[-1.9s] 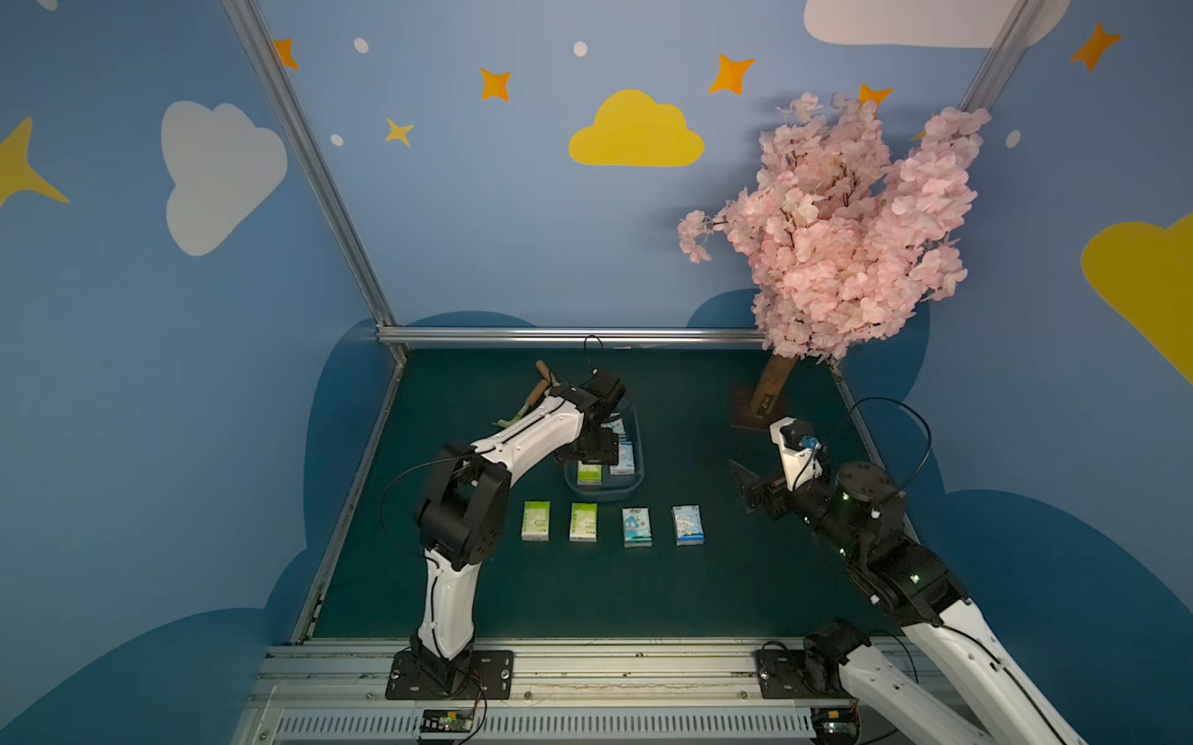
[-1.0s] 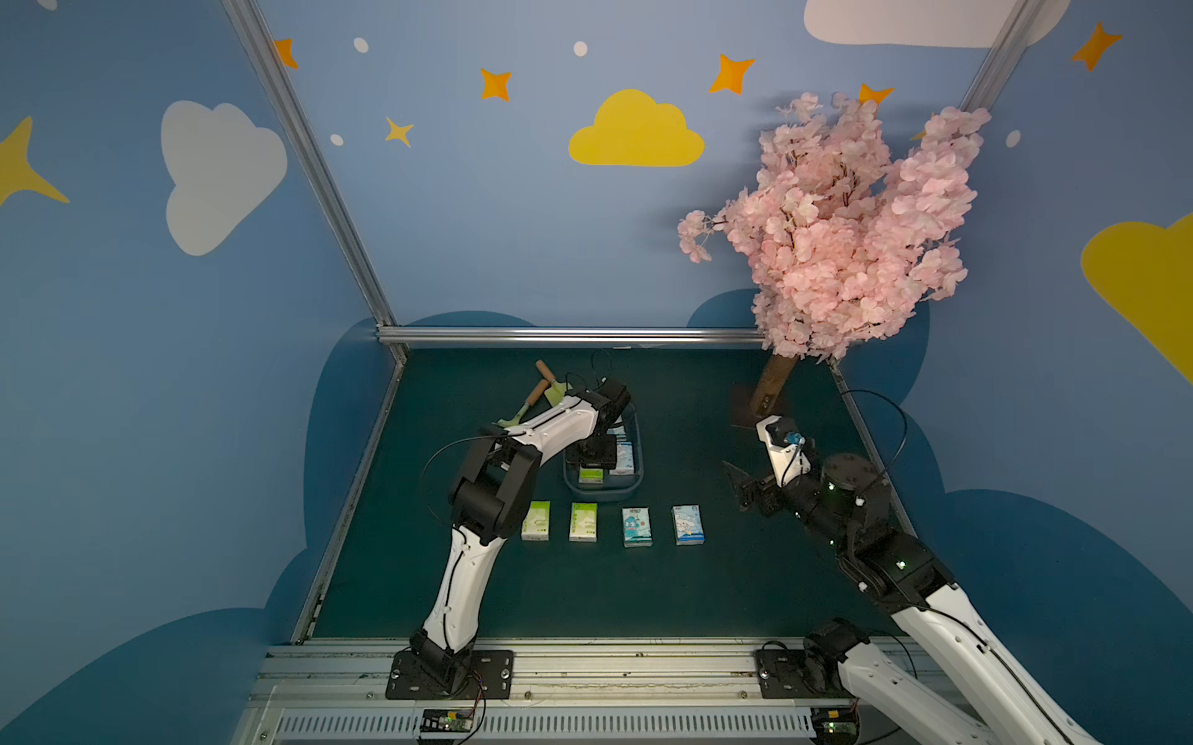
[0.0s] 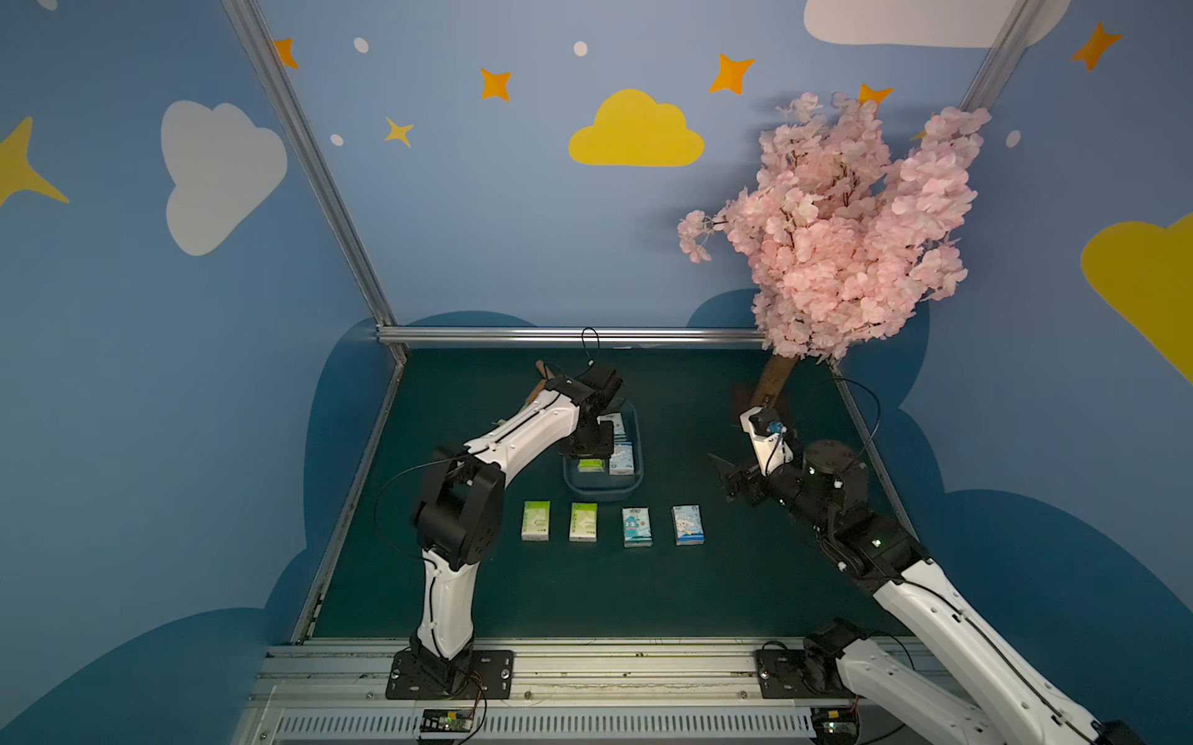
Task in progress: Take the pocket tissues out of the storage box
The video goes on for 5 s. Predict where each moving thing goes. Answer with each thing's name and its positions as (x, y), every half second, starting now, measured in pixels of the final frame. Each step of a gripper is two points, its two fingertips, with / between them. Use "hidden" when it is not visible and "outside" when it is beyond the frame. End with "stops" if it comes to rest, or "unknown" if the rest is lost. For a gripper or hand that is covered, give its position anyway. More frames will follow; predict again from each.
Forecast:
green tissue pack: (591, 456) (556, 490) (531, 538) (529, 567) (532, 576) stops
left gripper: (578, 454)/(604, 454) (541, 488)/(570, 488) (515, 535)/(546, 535) (512, 564)/(544, 564) (516, 573)/(547, 573) (516, 577)/(549, 577) (505, 577)/(557, 577) (514, 517)/(569, 517) (541, 462)/(591, 462) (566, 440)/(608, 440) (573, 433)/(610, 433)
right gripper: (706, 453)/(723, 494) (700, 444)/(718, 485) (696, 441)/(714, 482) (697, 440)/(714, 482) (699, 440)/(717, 482) (699, 440)/(718, 482) (695, 440)/(714, 482) (699, 438)/(717, 481) (707, 438)/(722, 481) (725, 439)/(739, 484) (740, 443)/(753, 487)

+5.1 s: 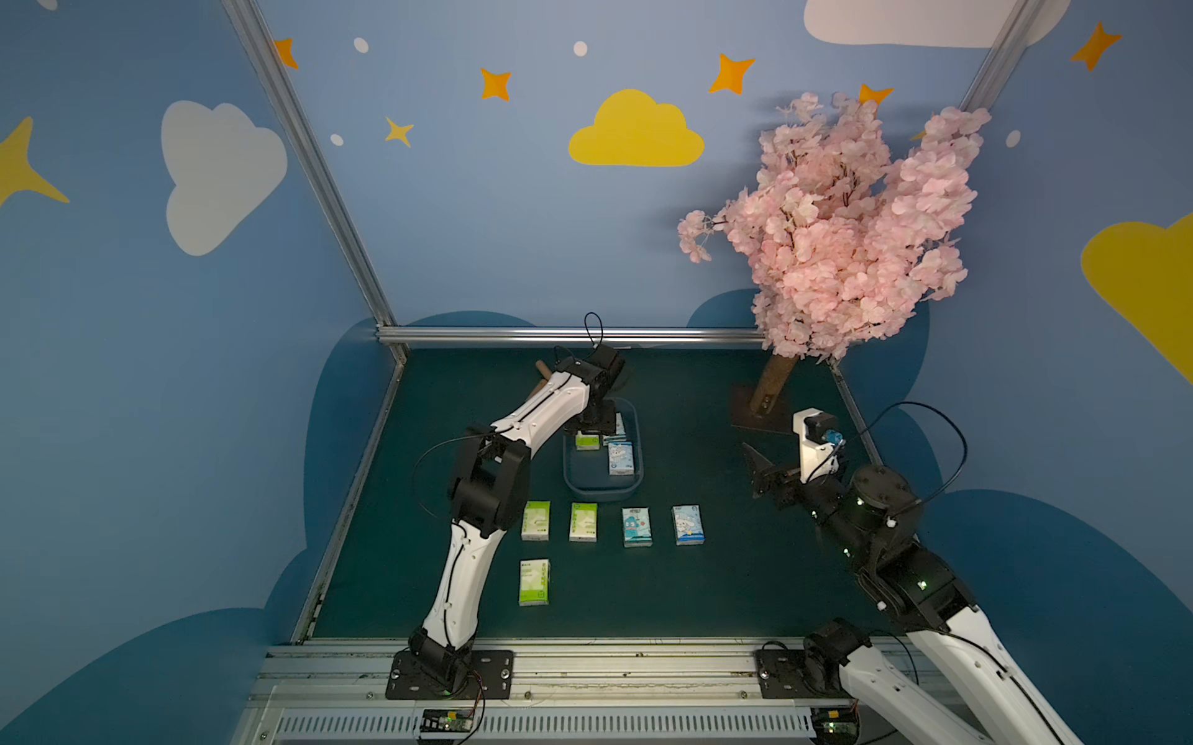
green tissue pack: (587, 434) (587, 434) (586, 434) (585, 434) (588, 433) (589, 440) (584, 472) (573, 526) (574, 569) (581, 579) (583, 583)
left gripper: (574, 432)/(610, 432) (574, 432)/(604, 432) (574, 432)/(600, 432) (574, 432)/(598, 432) (576, 431)/(600, 431) (577, 438)/(602, 438) (570, 470)/(598, 470) (557, 524)/(588, 524) (557, 566)/(590, 566) (564, 575)/(596, 575) (567, 579)/(598, 579)
right gripper: (742, 443)/(755, 488) (744, 441)/(757, 488) (744, 440)/(755, 487) (741, 440)/(752, 485) (739, 441)/(751, 486) (729, 443)/(743, 486) (717, 442)/(732, 485) (708, 443)/(725, 484) (713, 443)/(728, 488) (717, 448)/(732, 491) (721, 451)/(736, 493)

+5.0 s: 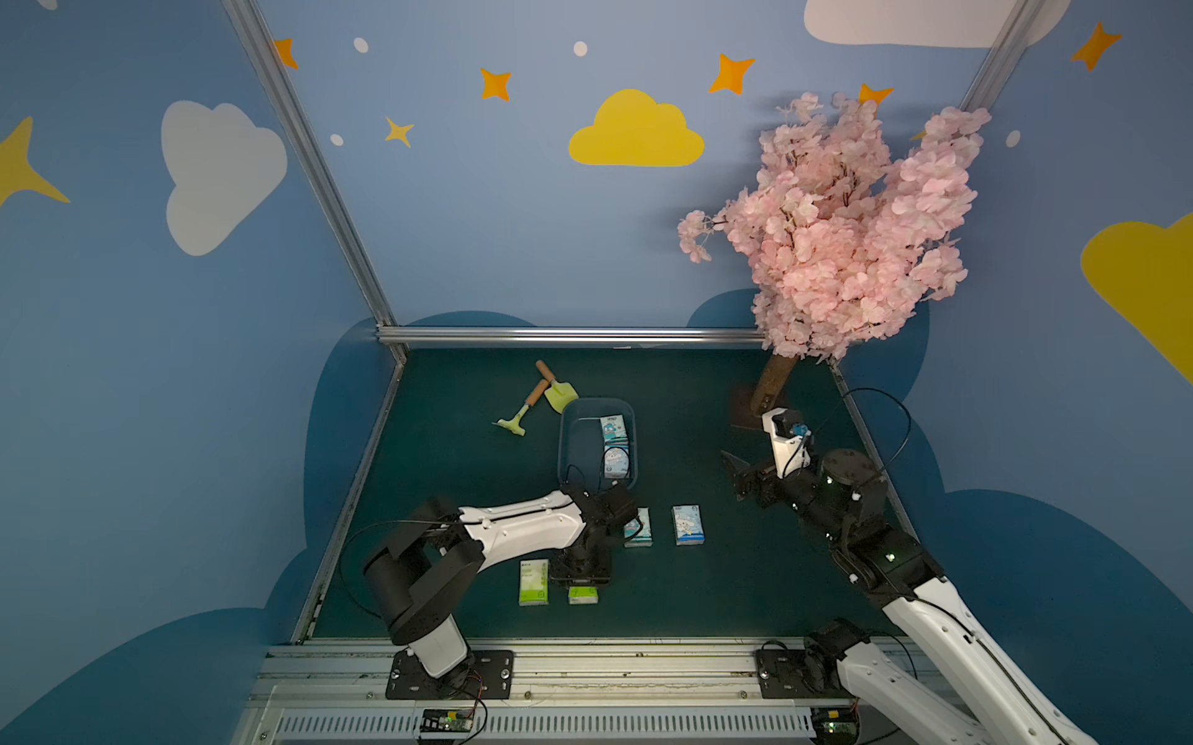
left gripper: (567, 579)/(598, 579) (565, 583)/(602, 583) (555, 576)/(611, 576) (557, 542)/(615, 544) (532, 496)/(575, 487) (516, 470)/(539, 448) (511, 472)/(532, 449) stops
right gripper: (721, 451)/(736, 494) (721, 451)/(736, 494) (721, 451)/(736, 494) (716, 442)/(729, 481) (674, 431)/(686, 462) (631, 423)/(645, 448) (613, 424)/(640, 435) (598, 425)/(636, 425) stops

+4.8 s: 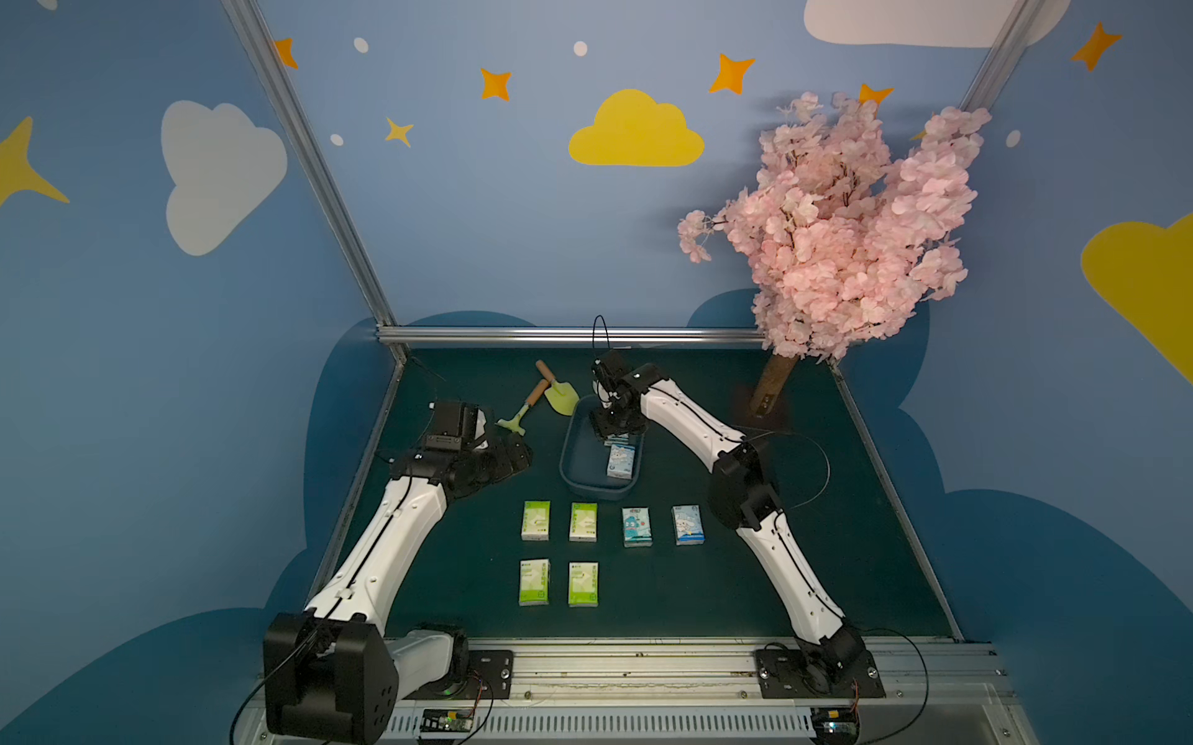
teal tissue pack: (617, 430) (617, 430) (616, 431) (615, 432) (612, 420) (616, 427) (632, 486) (644, 544) (647, 572) stops
right gripper: (600, 434)/(632, 428) (602, 433)/(631, 428) (602, 432)/(628, 428) (602, 432)/(626, 428) (599, 420)/(624, 417) (603, 427)/(630, 424) (618, 485)/(648, 482) (628, 542)/(661, 540) (631, 570)/(664, 568) stops

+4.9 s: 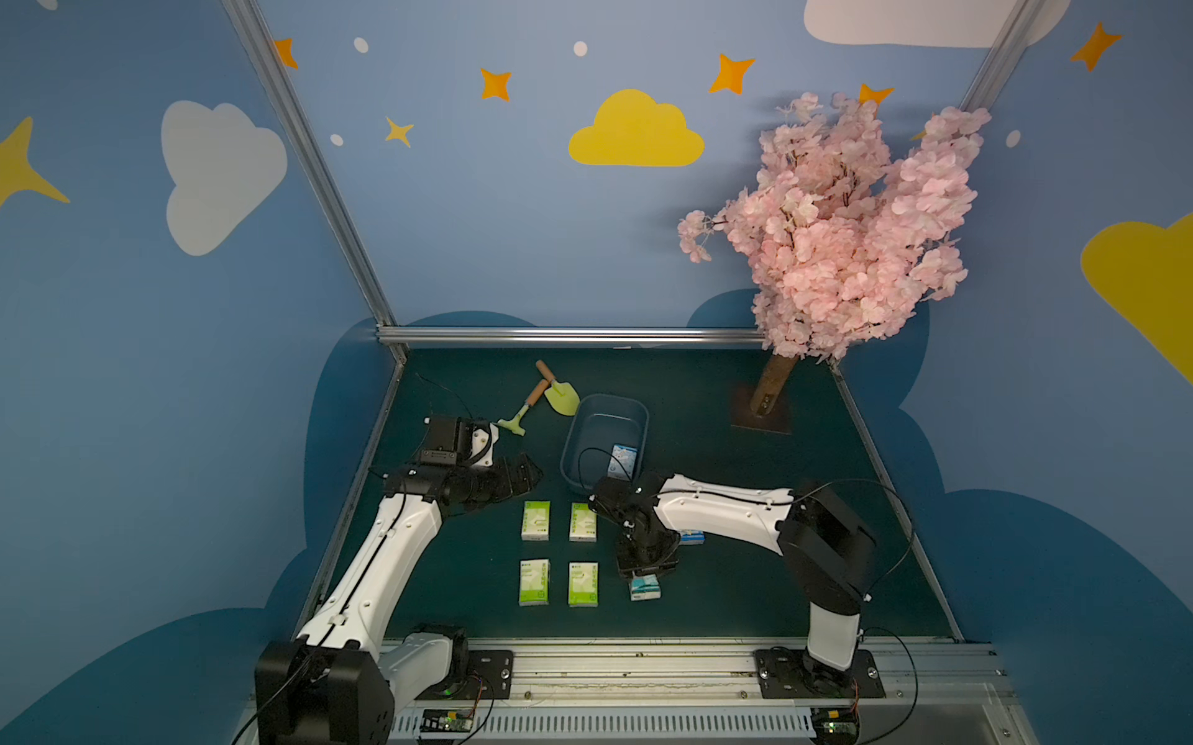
right gripper: (626, 576)/(662, 572) (617, 538)/(658, 534) (608, 500)/(655, 496) (598, 469)/(647, 465) (594, 459)/(638, 456) (592, 462)/(632, 457) (588, 459)/(626, 454) (585, 452)/(623, 448) stops

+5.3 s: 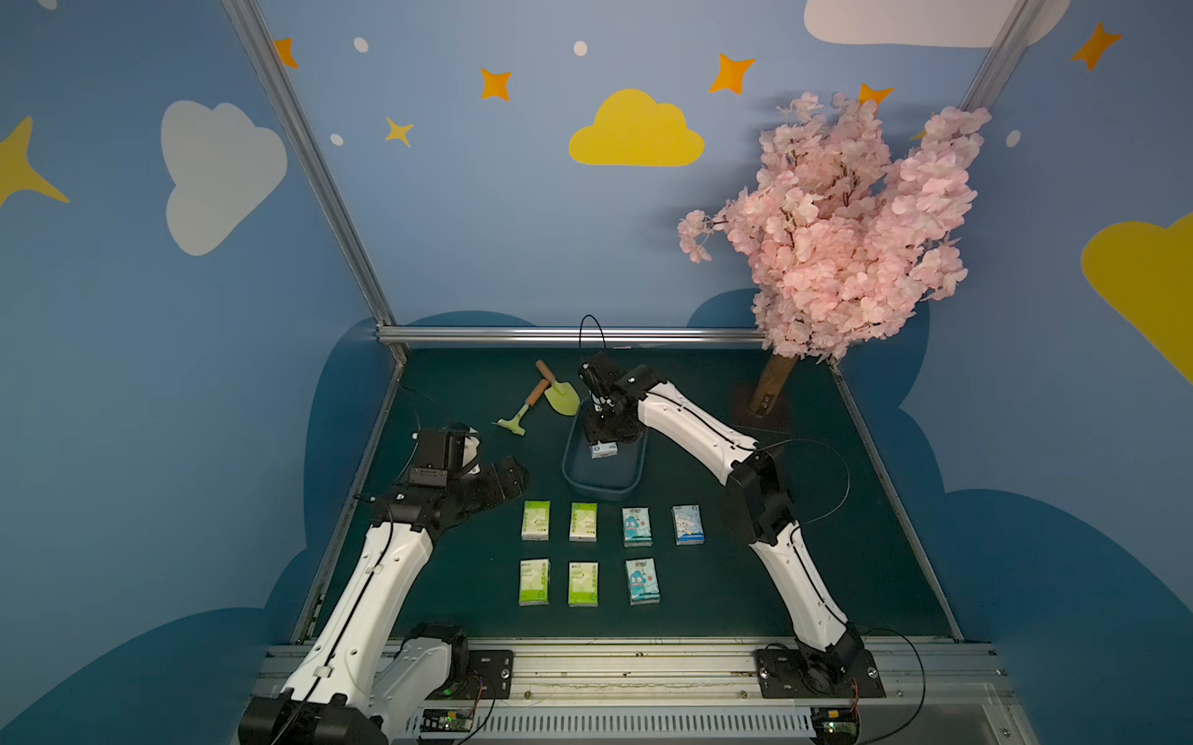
light blue tissue pack: (602, 441) (630, 445) (680, 503) (702, 549) (699, 571) stops
left gripper: (513, 494)/(528, 471) (509, 499)/(524, 477) (508, 497)/(522, 474) (509, 495)/(522, 472) (510, 494)/(522, 470) (512, 494)/(523, 469) (513, 492)/(525, 469) (506, 487)/(518, 462) (488, 489)/(501, 463) (472, 499)/(484, 473) (462, 507)/(472, 481)
right gripper: (589, 441)/(615, 438) (615, 443)/(643, 440) (663, 501)/(694, 497) (685, 547)/(717, 543) (683, 569)/(716, 565) (679, 575)/(713, 571) (677, 577)/(725, 573) (693, 534)/(746, 533) (731, 494)/(777, 498) (762, 480)/(796, 490) (759, 479)/(792, 491)

